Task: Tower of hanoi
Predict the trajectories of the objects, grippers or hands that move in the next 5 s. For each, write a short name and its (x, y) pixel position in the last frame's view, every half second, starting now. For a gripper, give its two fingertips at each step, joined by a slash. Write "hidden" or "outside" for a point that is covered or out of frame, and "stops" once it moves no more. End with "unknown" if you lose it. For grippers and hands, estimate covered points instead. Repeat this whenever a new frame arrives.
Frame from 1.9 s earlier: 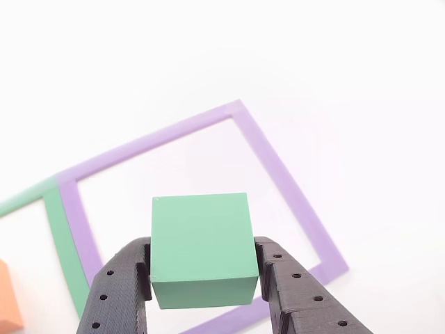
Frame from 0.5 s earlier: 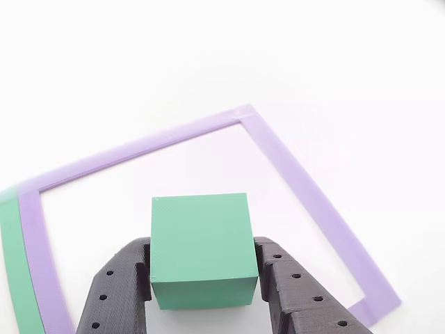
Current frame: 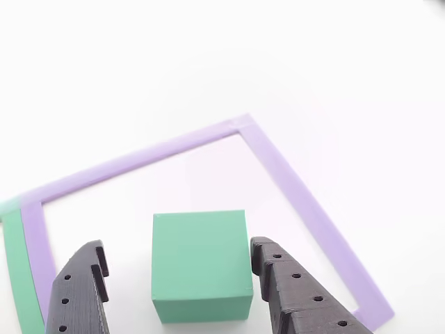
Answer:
green cube: (202, 266) (227, 228) (306, 130) (395, 166) (426, 193) hidden hidden hidden hidden hidden hidden
small blue cube: hidden hidden (0, 196) (96, 123) (148, 126) (140, 206) (146, 247) (169, 260) (183, 267) (197, 267) (208, 266)
orange block: hidden (14, 287) (120, 152) (245, 134) (302, 161) (335, 251) (371, 298) (411, 315) (432, 323) (437, 324) (438, 323)
black robot gripper: (97, 242)/(257, 239) (165, 239)/(257, 239) (218, 242)/(256, 239) (218, 242)/(256, 239) (173, 243)/(256, 239) (36, 253)/(256, 239) (28, 255)/(256, 239) (28, 255)/(256, 239) (28, 255)/(256, 239) (48, 250)/(256, 239) (96, 245)/(256, 239)

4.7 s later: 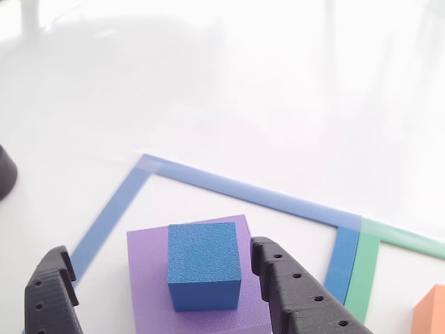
green cube: hidden hidden hidden hidden (407, 285) (351, 265) (281, 241) hidden (207, 278) (207, 292) (208, 307)
small blue cube: (204, 266) (211, 265) (218, 264) stops
orange block: (438, 324) (438, 323) (438, 322) (365, 292) (291, 262) (212, 259) (130, 262) (49, 305) (8, 320) hidden hidden
black robot gripper: (62, 247)/(256, 239) (119, 243)/(256, 239) (176, 239)/(257, 239) stops

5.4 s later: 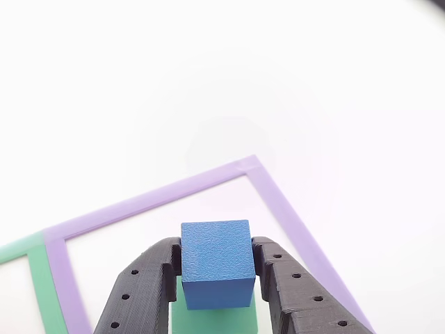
green cube: (214, 307) (216, 308) (217, 307) (226, 312) (277, 221) (320, 175) (351, 202) (382, 228) (413, 255) hidden hidden
small blue cube: (218, 264) (217, 266) (215, 281) (226, 301) (281, 214) (326, 167) (360, 188) (395, 209) (429, 230) hidden hidden
orange block: hidden hidden hidden hidden (104, 250) (173, 177) (162, 207) (151, 237) (140, 267) (157, 266) (173, 265)
black robot gripper: (176, 239)/(257, 239) (169, 239)/(256, 239) (130, 240)/(256, 239) (113, 243)/(256, 239) (218, 242)/(256, 239) (218, 242)/(256, 239) (146, 249)/(256, 239) (75, 256)/(256, 239) (3, 262)/(256, 239) (14, 259)/(256, 239) (24, 256)/(256, 239)

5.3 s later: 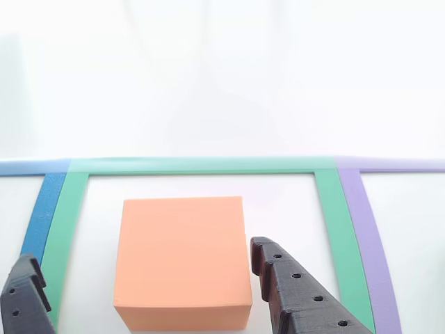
green cube: hidden hidden (444, 287) (387, 215) (381, 167) (415, 192) hidden hidden hidden hidden hidden
small blue cube: hidden hidden hidden (391, 195) (393, 161) (422, 186) hidden hidden hidden hidden hidden
orange block: (183, 264) (190, 252) stops
black robot gripper: (30, 255)/(256, 239) (116, 241)/(261, 239) (116, 241)/(261, 239) (116, 241)/(261, 239) (116, 241)/(261, 239) (116, 241)/(261, 239) (116, 241)/(261, 239) (116, 241)/(261, 239) (116, 241)/(261, 239) (116, 241)/(261, 239) (109, 241)/(260, 239)

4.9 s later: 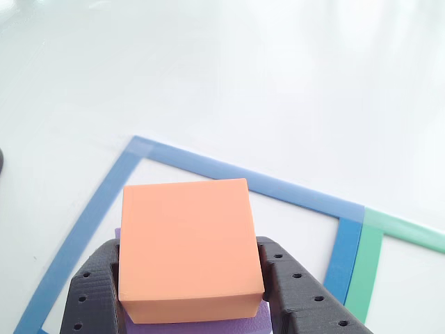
green cube: hidden hidden hidden (359, 139) (313, 111) (273, 123) (218, 172) (183, 232) (174, 282) (187, 298) (213, 301)
small blue cube: hidden hidden hidden (371, 132) (319, 103) (276, 114) (215, 157) (176, 212) (165, 258) (179, 271) (209, 274)
orange block: (190, 252) (189, 262) (147, 277) (76, 193) (38, 134) (21, 162) hidden hidden hidden hidden hidden
black robot gripper: (116, 241)/(261, 239) (83, 244)/(257, 239) (123, 241)/(256, 239) (186, 241)/(256, 239) (218, 242)/(256, 239) (200, 243)/(256, 239) (115, 245)/(256, 239) (68, 246)/(256, 239) (66, 246)/(256, 239) (72, 245)/(256, 239) (104, 242)/(256, 239)

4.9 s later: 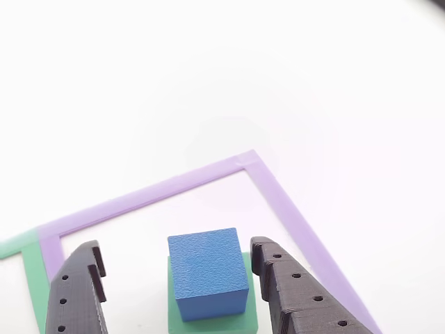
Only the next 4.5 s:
green cube: (212, 301) (216, 300) (232, 301) (267, 251) (303, 141) (350, 147) (422, 201) (441, 264) (444, 266) (444, 259)
small blue cube: (208, 274) (214, 273) (218, 272) stops
orange block: hidden hidden hidden hidden (25, 176) (44, 148) (11, 175) (0, 249) hidden hidden
black robot gripper: (94, 242)/(256, 239) (145, 240)/(256, 239) (176, 239)/(257, 239) stops

